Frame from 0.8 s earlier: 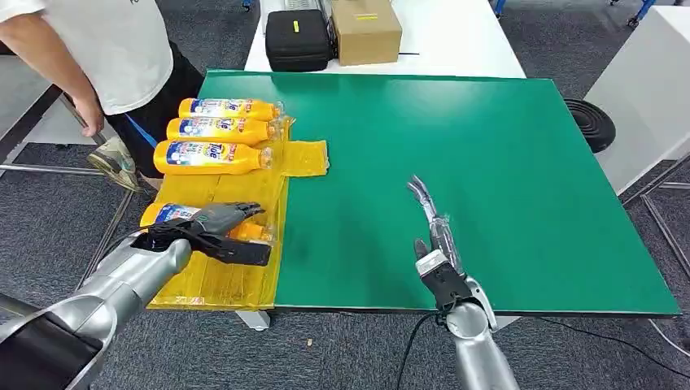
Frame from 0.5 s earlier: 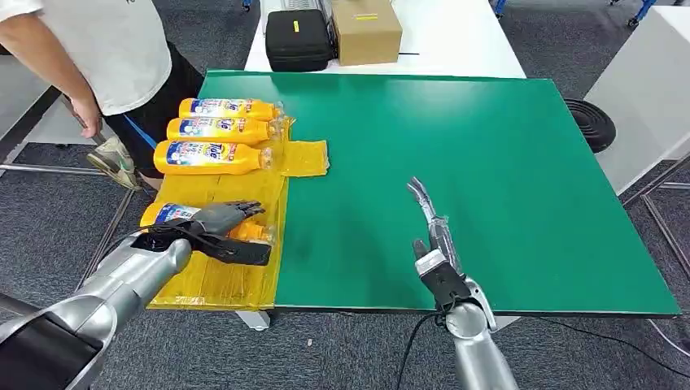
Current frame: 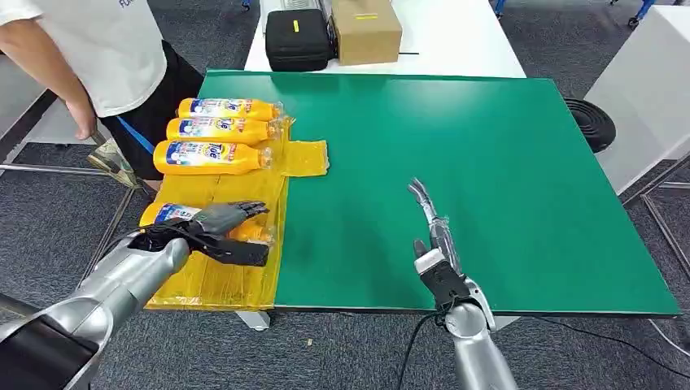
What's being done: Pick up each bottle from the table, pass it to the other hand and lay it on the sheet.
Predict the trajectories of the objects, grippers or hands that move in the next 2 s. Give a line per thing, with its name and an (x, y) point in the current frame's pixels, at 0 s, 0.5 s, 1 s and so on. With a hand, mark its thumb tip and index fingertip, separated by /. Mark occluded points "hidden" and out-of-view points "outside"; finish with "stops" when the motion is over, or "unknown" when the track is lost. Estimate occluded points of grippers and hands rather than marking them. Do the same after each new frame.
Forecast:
left robot hand: (252, 238)/(268, 210) (254, 229)/(275, 197) (239, 224)/(242, 191) (224, 218)/(209, 186) (208, 212)/(177, 180)
right robot hand: (417, 241)/(410, 186) (424, 241)/(417, 187) (432, 236)/(432, 195) (440, 231)/(446, 203) (447, 225)/(460, 211)

